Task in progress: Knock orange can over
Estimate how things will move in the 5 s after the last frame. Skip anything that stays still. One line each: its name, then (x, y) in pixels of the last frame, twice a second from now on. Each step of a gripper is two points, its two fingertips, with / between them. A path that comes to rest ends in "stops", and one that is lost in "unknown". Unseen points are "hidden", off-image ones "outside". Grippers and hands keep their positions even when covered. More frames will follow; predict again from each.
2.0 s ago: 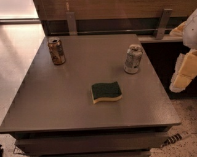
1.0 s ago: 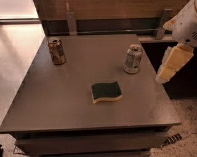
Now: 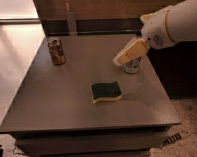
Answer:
robot gripper: (116, 62)/(141, 18) (106, 62)/(131, 20) (95, 61)/(120, 23) (85, 62)/(109, 27) (75, 64)/(99, 34) (64, 65)/(89, 38) (53, 65)/(79, 39) (53, 64)/(79, 39) (53, 62)/(78, 38) (49, 57)/(69, 39) (48, 55)/(64, 40)

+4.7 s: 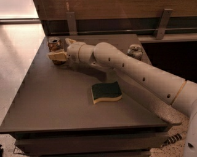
orange can: (57, 51) (56, 51) (56, 51) (57, 49) (60, 45) (63, 43) (65, 48) (67, 54) (72, 57) (75, 59) (73, 61)
robot gripper: (48, 56)/(66, 40) (48, 55)/(64, 40) (47, 54)/(61, 41) (48, 51)/(60, 41) (50, 48)/(63, 37) (53, 46)/(65, 35) (55, 52)/(67, 40) (58, 59)/(69, 47) (63, 62)/(73, 50) (66, 65)/(76, 53) (65, 66)/(74, 54)

